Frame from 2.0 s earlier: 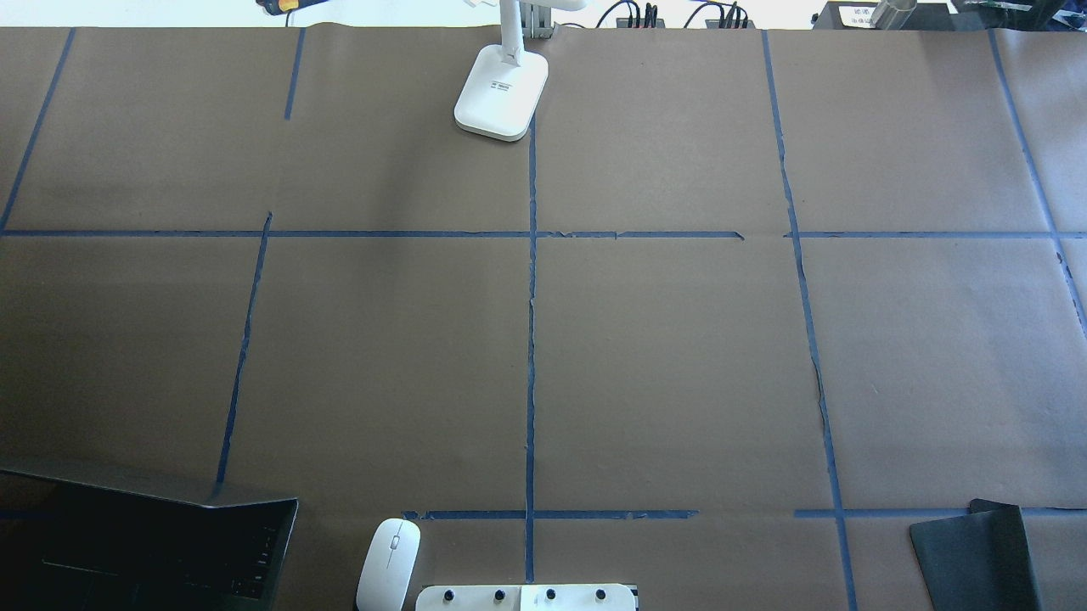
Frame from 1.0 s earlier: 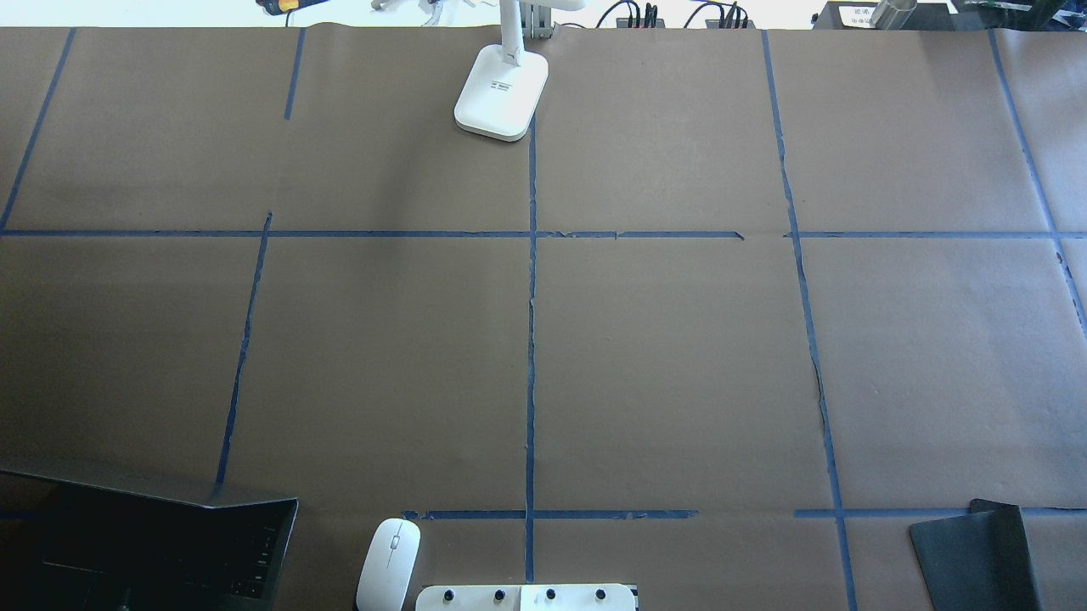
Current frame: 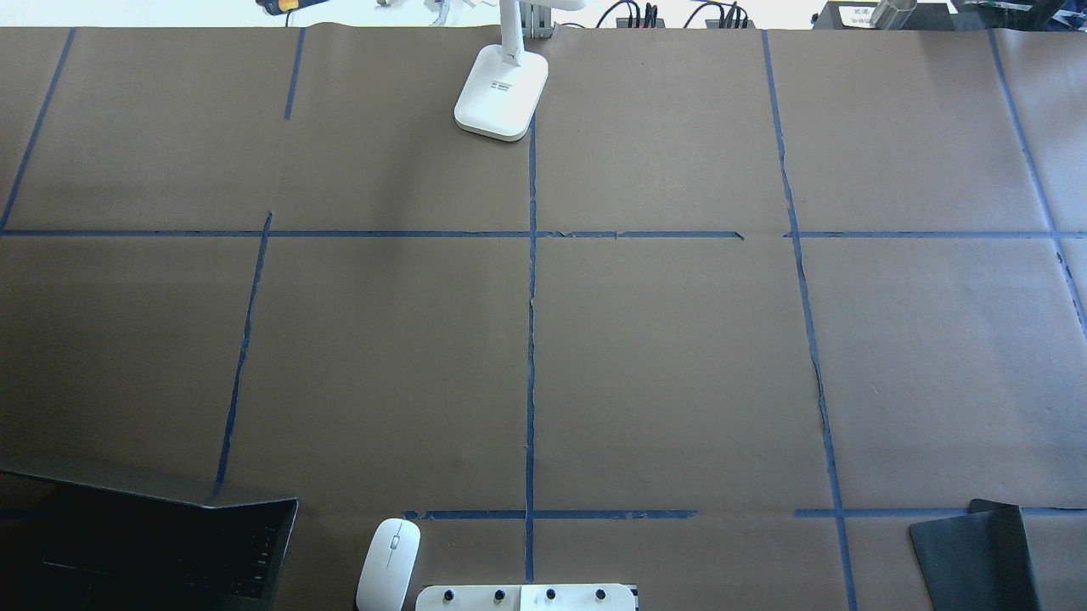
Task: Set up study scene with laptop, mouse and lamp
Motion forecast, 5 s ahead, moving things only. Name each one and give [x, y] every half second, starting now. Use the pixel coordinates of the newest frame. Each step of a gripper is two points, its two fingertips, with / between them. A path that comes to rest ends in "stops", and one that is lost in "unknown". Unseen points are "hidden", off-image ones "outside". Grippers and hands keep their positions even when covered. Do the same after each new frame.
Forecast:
open grey laptop: [143, 550] [143, 550] [143, 550] [143, 550] [143, 550] [143, 550] [143, 550] [136, 542] [155, 488] [255, 391] [373, 310]
robot's left gripper: outside outside outside outside/[21, 410] outside/[73, 426] [27, 520]/[91, 447] [60, 506]/[93, 458] [85, 460]/[88, 456] [115, 376]/[118, 372] [226, 269]/[228, 265] [351, 200]/[353, 197]

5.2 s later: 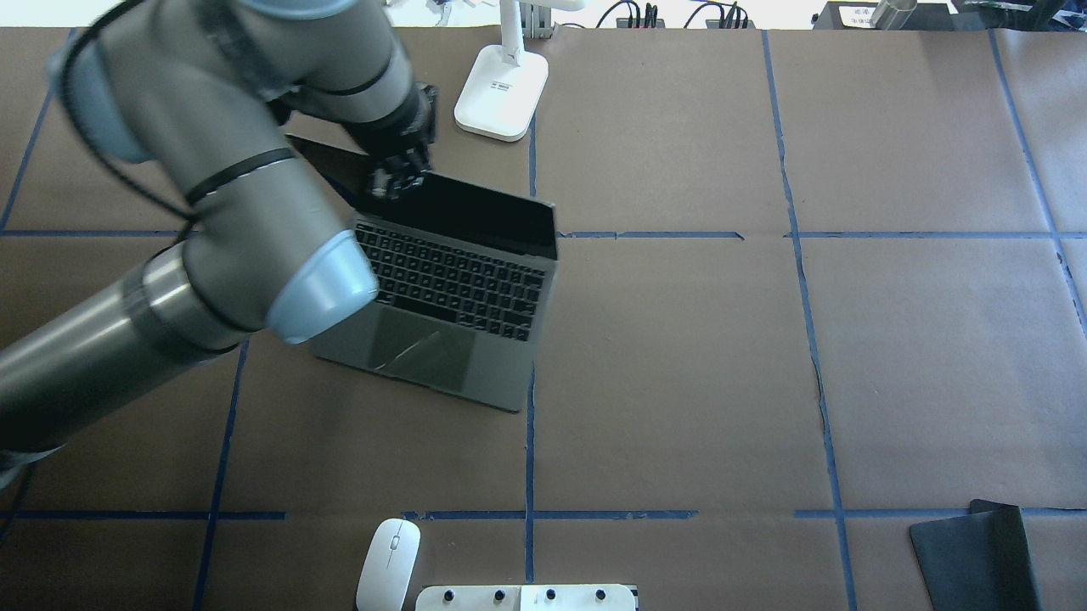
open grey laptop: [428, 280] [507, 273] [516, 249] [515, 235] [512, 223] [510, 211] stops
robot's left gripper: [423, 183]/[424, 180] [520, 175]/[520, 172] [527, 157]/[527, 153] [524, 146]/[524, 143] [511, 123]/[511, 117] [513, 144]/[518, 87] [461, 199]/[485, 126] [403, 339]/[449, 275] [376, 374]/[437, 326] [331, 424]/[407, 407] [302, 450]/[381, 443]
robot's right gripper: outside outside outside outside outside outside outside [1054, 329]/outside [1039, 390]/outside [1018, 444]/[1082, 460] [974, 498]/[1040, 512]

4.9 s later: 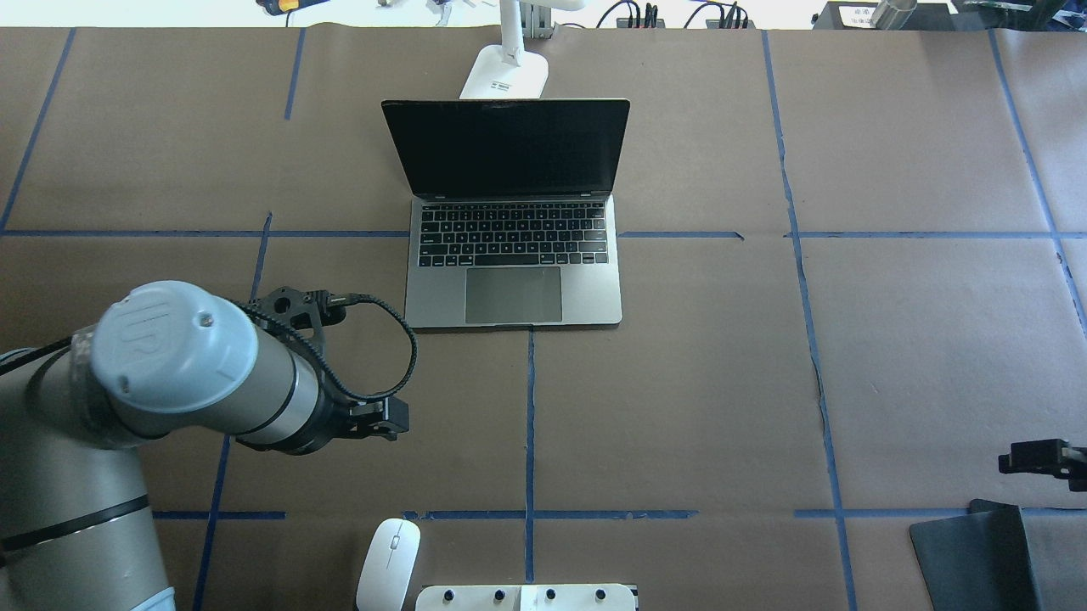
dark mouse pad: [977, 562] [977, 562] [977, 562] [977, 562] [976, 562] [957, 554] [892, 510] [824, 422] [757, 334] [713, 285] [686, 265]
robot's right gripper: [985, 485]/[1051, 500] [971, 518]/[1030, 529] [984, 523]/[1039, 533] [991, 526]/[1040, 535] [1000, 528]/[1024, 533] [992, 522]/[993, 522] [914, 458]/[915, 458] [826, 344]/[827, 345] [762, 253]/[763, 254] [714, 219]/[715, 220] [699, 210]/[702, 211]

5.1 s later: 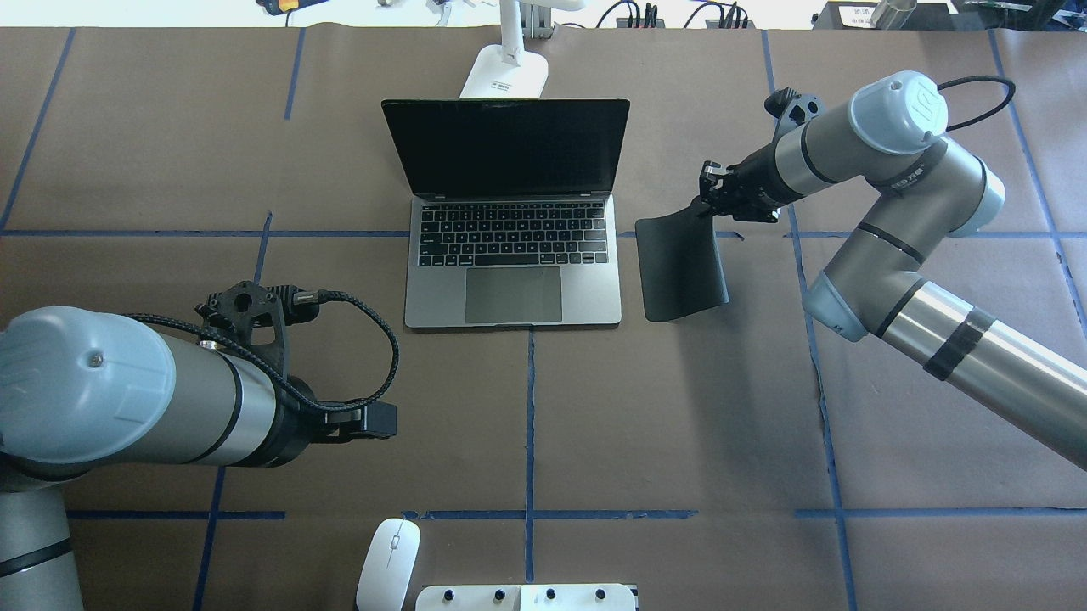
white computer mouse: [387, 567] [387, 567] [387, 567] [387, 567] [387, 567] [387, 567] [388, 567] [399, 556] [430, 510] [507, 447] [588, 383]
robot's left gripper: [304, 446]/[385, 443] [305, 497]/[382, 511] [315, 531]/[388, 551] [339, 533]/[407, 553] [346, 550]/[413, 571] [348, 557]/[414, 579] [357, 557]/[419, 578] [374, 556]/[415, 570] [408, 504]/[451, 516] [484, 435]/[528, 446] [587, 368]/[630, 376]
robot's right gripper: [698, 208]/[705, 212] [713, 173]/[751, 195] [760, 143]/[807, 173] [767, 147]/[815, 176] [766, 152]/[813, 181] [764, 156]/[811, 185] [765, 160]/[813, 188] [766, 160]/[813, 188] [769, 161]/[816, 189] [783, 156]/[831, 185] [805, 163]/[852, 192]

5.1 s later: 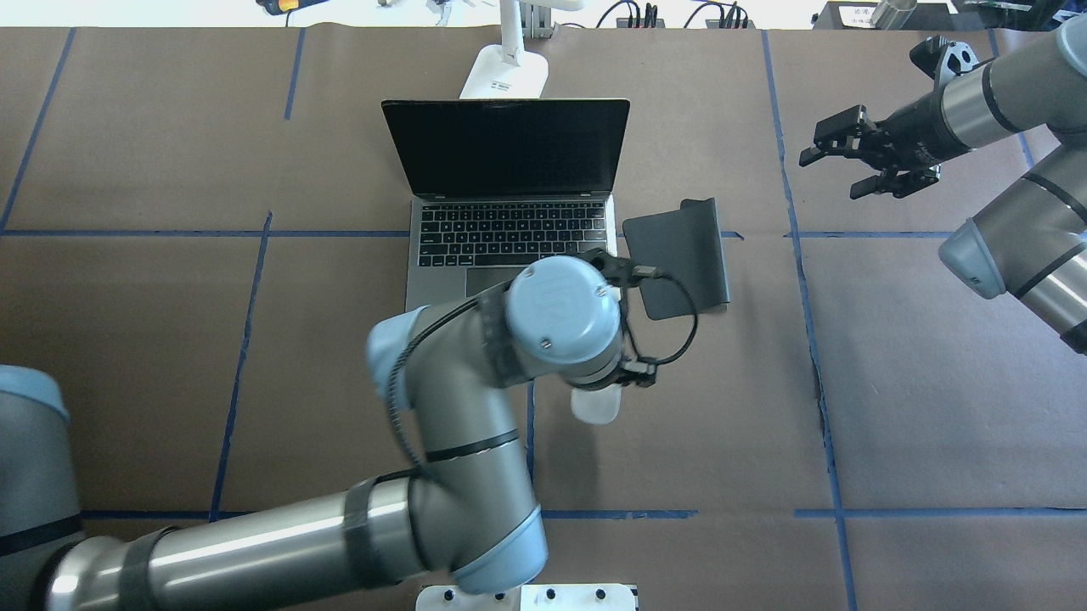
white computer mouse: [596, 377] [675, 314] [692, 280] [687, 263] [681, 257] [674, 252] stops
robot's left gripper: [597, 362]/[640, 369] [662, 311]/[704, 315] [676, 281]/[716, 281] [667, 259]/[705, 258] [653, 250]/[692, 249] [651, 247]/[712, 244] [675, 222]/[739, 217] [671, 193]/[739, 185] [606, 193]/[674, 183] [483, 186]/[546, 180] [288, 134]/[345, 137]
robot's right gripper: [807, 164]/[854, 193] [823, 174]/[871, 202] [832, 185]/[880, 211] [832, 186]/[881, 212] [831, 184]/[879, 210] [830, 183]/[878, 209] [836, 184]/[885, 210] [861, 172]/[910, 199] [895, 161]/[943, 192] [949, 166]/[999, 191] [1061, 199]/outside

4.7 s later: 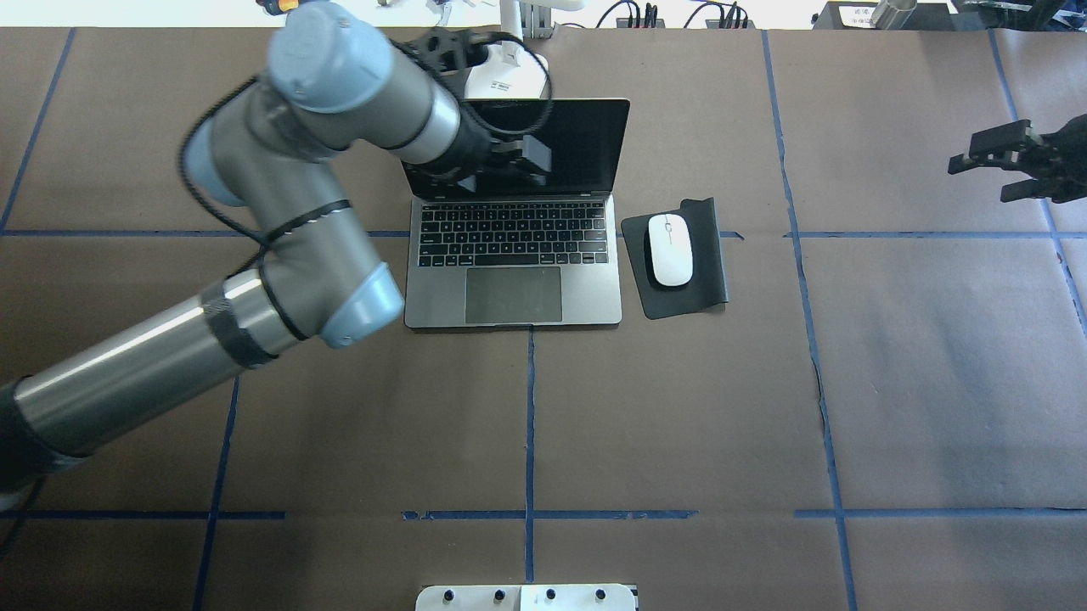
robot's left gripper: [403, 167]/[464, 164] [205, 123]/[262, 131] [18, 107]/[80, 129] outside outside outside outside outside stops
robot's right gripper: [992, 176]/[1046, 195] outside outside outside outside outside outside outside outside outside outside

